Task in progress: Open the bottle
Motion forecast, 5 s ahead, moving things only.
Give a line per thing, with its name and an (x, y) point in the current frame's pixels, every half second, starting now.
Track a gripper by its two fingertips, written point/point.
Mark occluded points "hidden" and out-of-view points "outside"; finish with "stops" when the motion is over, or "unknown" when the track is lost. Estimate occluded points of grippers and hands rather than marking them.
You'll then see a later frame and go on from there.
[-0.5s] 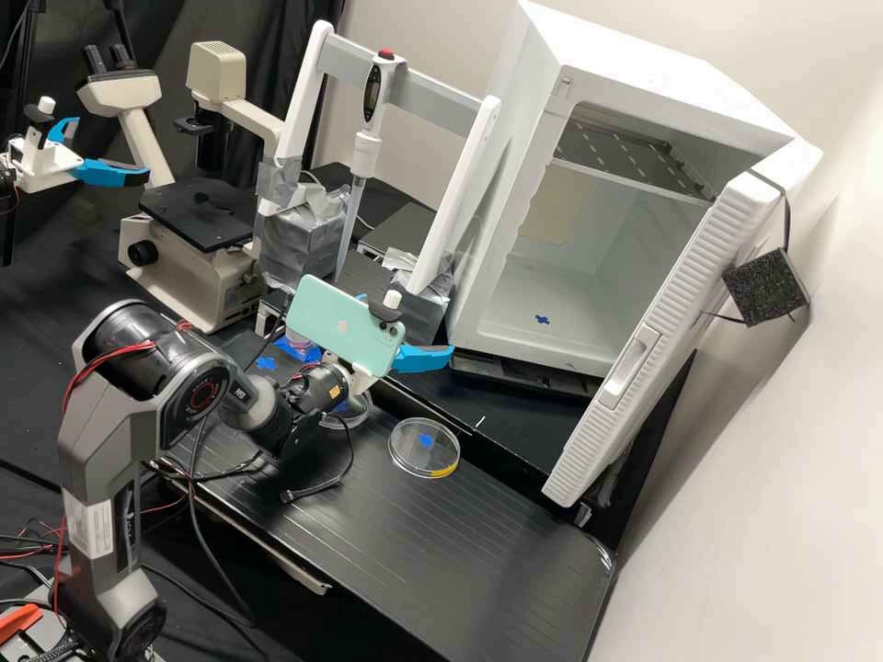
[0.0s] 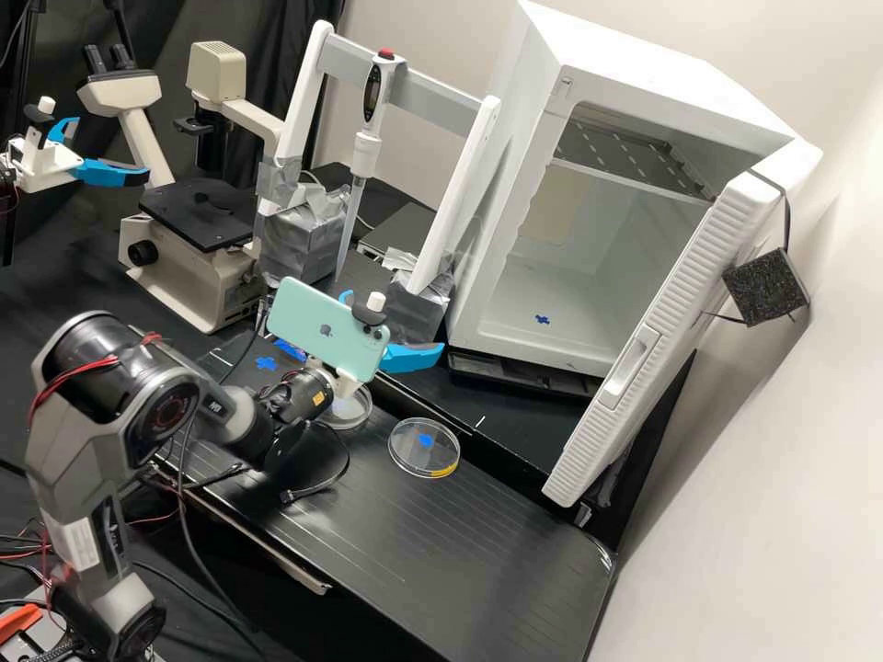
robot's right gripper: (444, 346)/(349, 287) (376, 313)/(266, 270) (364, 332)/(258, 294) (322, 311)/(308, 306) (328, 312)/(313, 306) (327, 314)/(313, 308) (323, 313)/(309, 308) (322, 311)/(308, 306) (320, 310)/(306, 305) (321, 303)/(306, 298) (320, 287)/(305, 282)

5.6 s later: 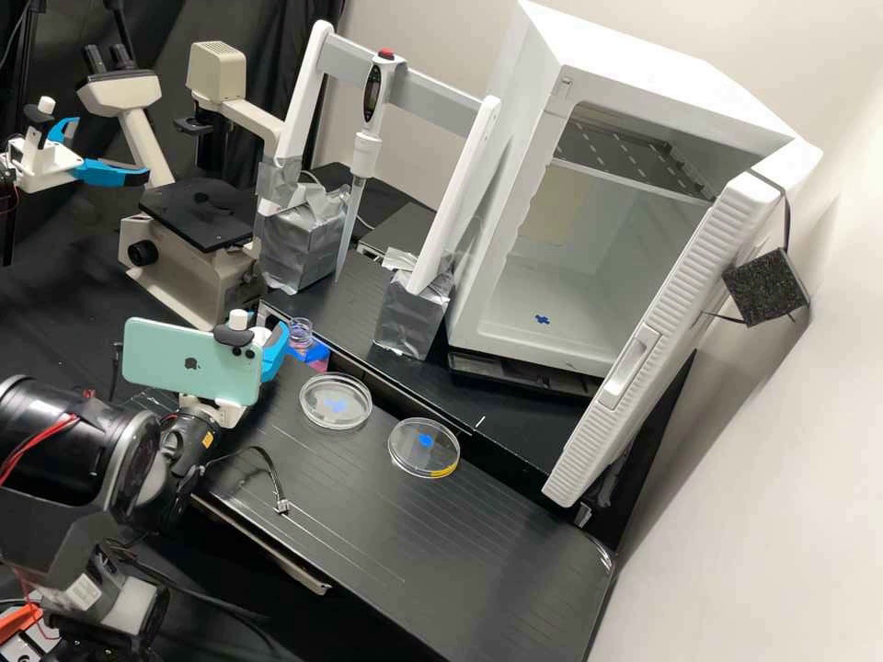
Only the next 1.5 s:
robot's right gripper: (278, 325)/(261, 321) (329, 357)/(214, 324) (334, 333)/(214, 298) (396, 356)/(290, 287)

